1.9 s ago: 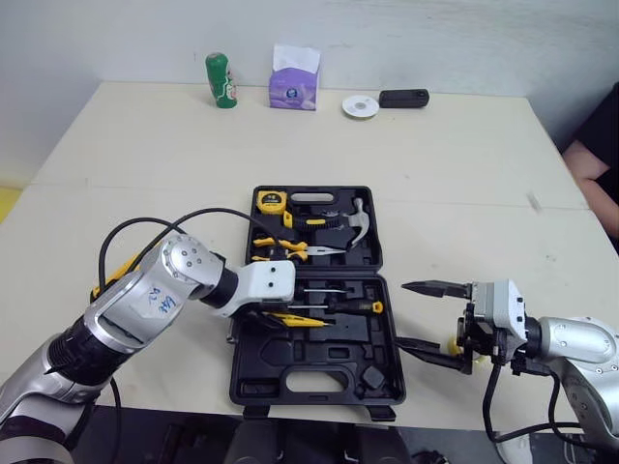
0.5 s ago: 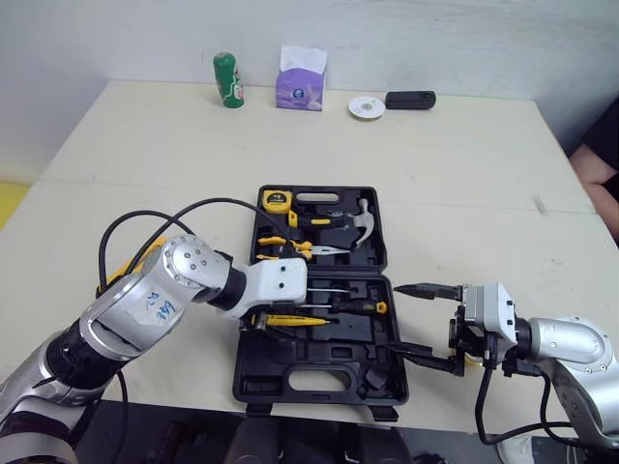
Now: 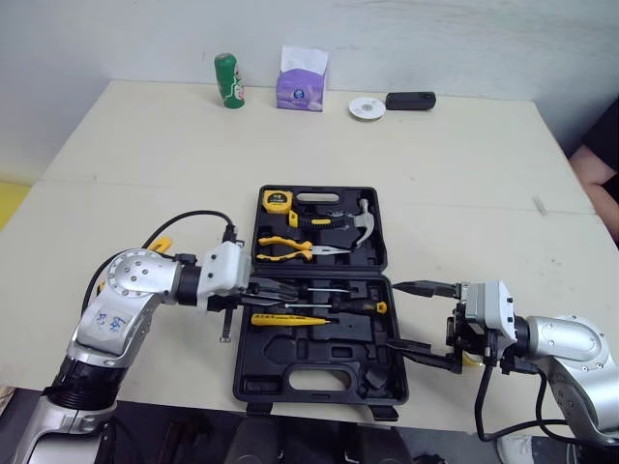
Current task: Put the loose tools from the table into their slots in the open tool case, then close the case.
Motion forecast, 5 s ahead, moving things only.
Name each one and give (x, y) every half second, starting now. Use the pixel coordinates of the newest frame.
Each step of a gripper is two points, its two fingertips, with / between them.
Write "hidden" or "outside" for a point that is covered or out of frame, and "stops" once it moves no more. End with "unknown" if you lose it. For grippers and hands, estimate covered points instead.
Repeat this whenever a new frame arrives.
yellow utility knife: (134, 269) (133, 269) (135, 269) (140, 270) (138, 274) (133, 275) (129, 277) (124, 278) (121, 279) (117, 280) (128, 274)
yellow tape roll: (472, 350) (471, 350) (472, 350) (472, 350) (469, 348) (467, 347) (464, 346) (463, 344) (462, 343) (460, 342) (468, 346)
left gripper: (299, 288)/(298, 299) (295, 303)/(294, 313) (294, 312)/(292, 321) (299, 313)/(297, 321) (304, 312)/(301, 319) outside outside outside outside (99, 269)/(124, 292) (118, 267)/(137, 288)
right gripper: (392, 286)/(385, 342) (394, 280)/(384, 335) (395, 275)/(384, 330) (395, 276)/(385, 329) (397, 277)/(386, 331) outside outside outside outside (425, 223)/(399, 282) (391, 239)/(371, 304)

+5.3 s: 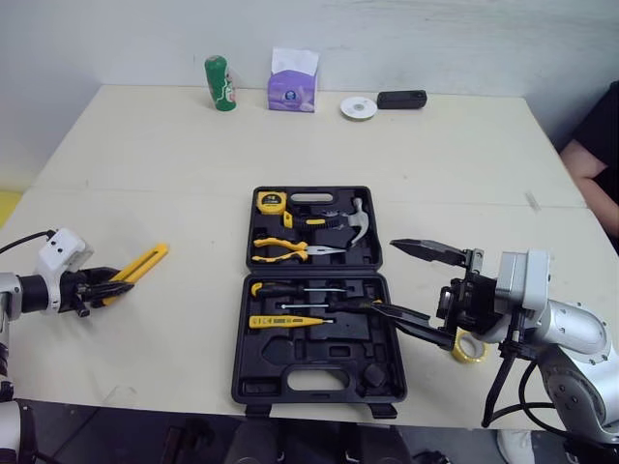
yellow utility knife: (131, 276) (159, 271) (239, 307) (320, 344) (319, 347) (318, 351) (319, 357) (320, 358) (322, 358) stops
left gripper: (123, 271)/(134, 285) (155, 266)/(162, 285) (235, 300)/(239, 322) (315, 334)/(315, 360) (312, 340)/(313, 361) (310, 347)/(311, 367) (322, 339)/(316, 378) (337, 334)/(326, 380) (332, 365)/(329, 373) (340, 357)/(337, 365) (344, 351)/(341, 358)
right gripper: (389, 242)/(368, 305) (411, 270)/(397, 334) (422, 276)/(406, 338) (433, 282)/(416, 343) (439, 284)/(420, 346) (441, 288)/(422, 351) (437, 298)/(425, 363) (434, 307)/(430, 377) (434, 312)/(432, 381) (433, 312)/(430, 380) (432, 311)/(427, 378)

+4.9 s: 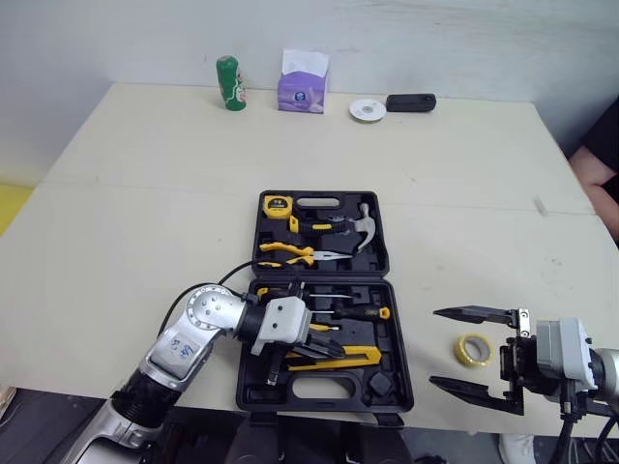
left gripper: (346, 351)/(343, 358) (334, 354)/(330, 361) (318, 358)/(313, 365) (319, 362)/(315, 368) (342, 358)/(338, 365) (349, 356)/(345, 363) (329, 360)/(325, 367) (327, 363)/(323, 370) (307, 346)/(303, 353) (298, 335)/(295, 342) (181, 263)/(205, 292)
right gripper: (432, 311)/(428, 379) (430, 310)/(424, 376) (431, 310)/(423, 374) (431, 311)/(422, 375) (429, 314)/(421, 378) (427, 320)/(420, 386) (428, 319)/(420, 384) (428, 318)/(419, 383) (429, 322)/(419, 387) (443, 317)/(428, 379) (576, 325)/(536, 367)

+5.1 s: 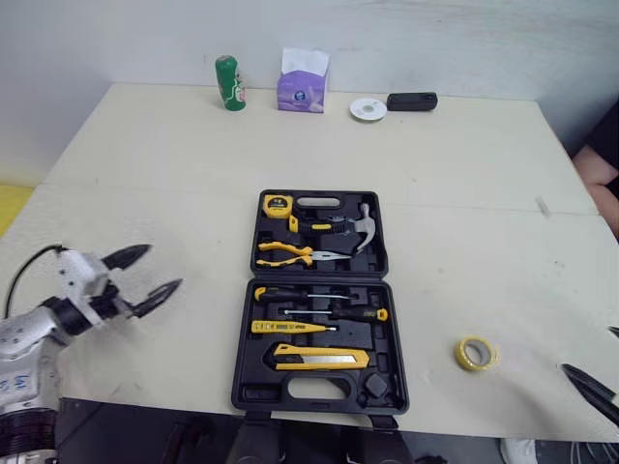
yellow tape roll: (475, 354) (475, 354) (470, 350) (473, 352) (475, 353) (474, 352) (447, 353) (412, 355) (378, 357) (375, 366) (379, 376)
left gripper: (152, 246)/(183, 280) (63, 263)/(107, 276) (143, 230)/(178, 257) (263, 235)/(278, 284) (329, 268)/(331, 334) (351, 275)/(349, 342) (346, 284)/(341, 352) (336, 294)/(326, 361) (325, 304)/(311, 370) (315, 313)/(302, 380) (304, 322)/(295, 389)
right gripper: (608, 328)/(562, 364) outside outside (546, 327)/(544, 355) (484, 340)/(475, 394) (470, 343)/(470, 385) (442, 347)/(443, 380) (411, 352)/(411, 377) (380, 358)/(379, 374) (376, 365)/(375, 380) (378, 373)/(378, 389)

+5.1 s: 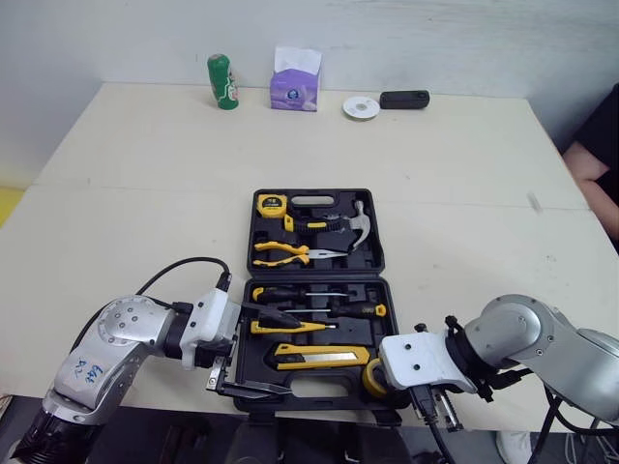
yellow voltage tester pen: (290, 327) (290, 327) (290, 327) (290, 328) (291, 328) (290, 326) (288, 327) (289, 321) (292, 314) (294, 306) (302, 295)
yellow utility knife: (316, 357) (316, 357) (316, 358) (316, 358) (317, 358) (316, 356) (314, 357) (314, 351) (315, 344) (316, 336) (323, 323)
yellow tape roll: (380, 378) (380, 378) (380, 380) (380, 380) (381, 381) (379, 380) (377, 380) (375, 377) (374, 373) (373, 369) (379, 354)
black tool case: (320, 303) (320, 303) (320, 303) (320, 303) (321, 303) (320, 303) (317, 303) (318, 298) (321, 293) (324, 288) (330, 276)
left gripper: (302, 324)/(293, 391) (301, 324)/(293, 391) (298, 320)/(292, 386) (294, 310)/(288, 374) (292, 302)/(287, 362) (292, 303)/(284, 362) (260, 280)/(266, 335) (256, 269)/(263, 309) (262, 263)/(266, 285) (268, 256)/(269, 262) (253, 239)/(265, 252)
right gripper: (378, 374)/(379, 391) (377, 374)/(381, 395) (379, 373)/(392, 411) (374, 373)/(382, 397) (369, 380)/(369, 388) (363, 386)/(364, 394) (371, 359)/(373, 366) (378, 330)/(379, 337) (383, 302)/(385, 309) (389, 275)/(390, 281) (414, 258)/(404, 272)

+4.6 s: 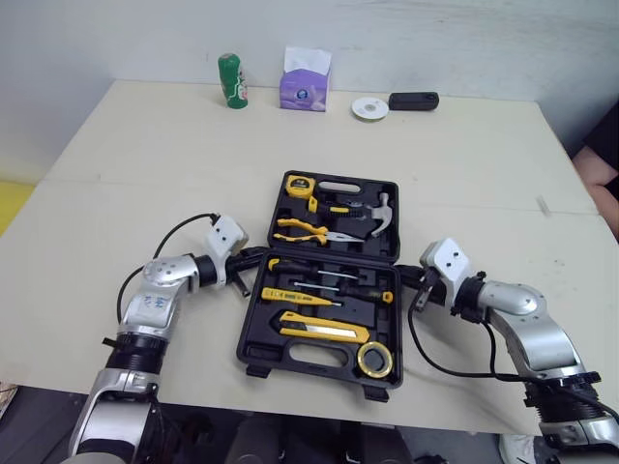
yellow voltage tester pen: (299, 298) (303, 294) (305, 291) (302, 290) (300, 289) (298, 288) (293, 285) (289, 284) (299, 262) (301, 251) (293, 263)
yellow utility knife: (319, 327) (324, 322) (327, 319) (325, 318) (323, 316) (321, 315) (314, 312) (311, 311) (320, 286) (322, 275) (315, 288)
yellow tape roll: (374, 360) (380, 353) (384, 348) (382, 346) (380, 345) (378, 342) (370, 340) (368, 338) (375, 309) (374, 298) (366, 314)
black tool case: (327, 280) (331, 276) (334, 271) (331, 269) (329, 266) (327, 265) (321, 263) (318, 261) (327, 226) (333, 204) (325, 248)
left gripper: (272, 248)/(273, 255) (249, 237)/(263, 251) (234, 227)/(256, 245) (253, 224)/(267, 232) (272, 221)/(278, 219) (279, 219)/(281, 215) (274, 217)/(277, 213) (271, 217)/(274, 213) (272, 195)/(276, 190) (268, 175)/(273, 181) (256, 202)/(262, 209)
right gripper: (392, 268)/(393, 275) (420, 256)/(407, 271) (438, 244)/(416, 265) (416, 234)/(403, 249) (395, 224)/(390, 233) (386, 221)/(384, 228) (381, 221)/(379, 228) (379, 218)/(378, 224) (389, 195)/(388, 202) (399, 187)/(395, 193) (401, 217)/(392, 223)

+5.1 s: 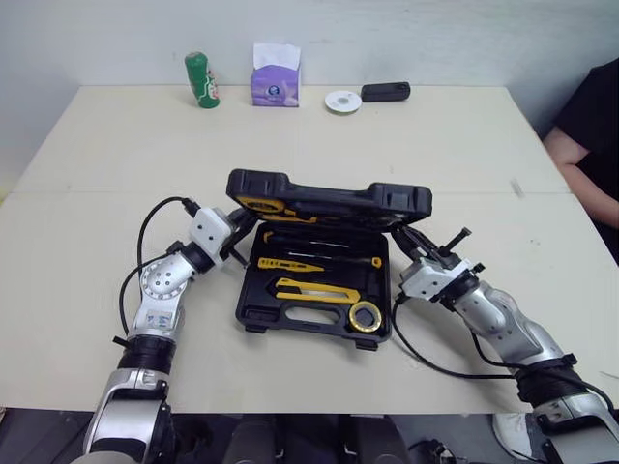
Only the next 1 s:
black tool case: (323, 257) (318, 272) (312, 287)
left gripper: (253, 207)/(260, 215) (233, 209)/(242, 219) (213, 211)/(223, 223)
right gripper: (401, 223)/(392, 229) (417, 248)/(402, 264) (433, 274)/(412, 299)

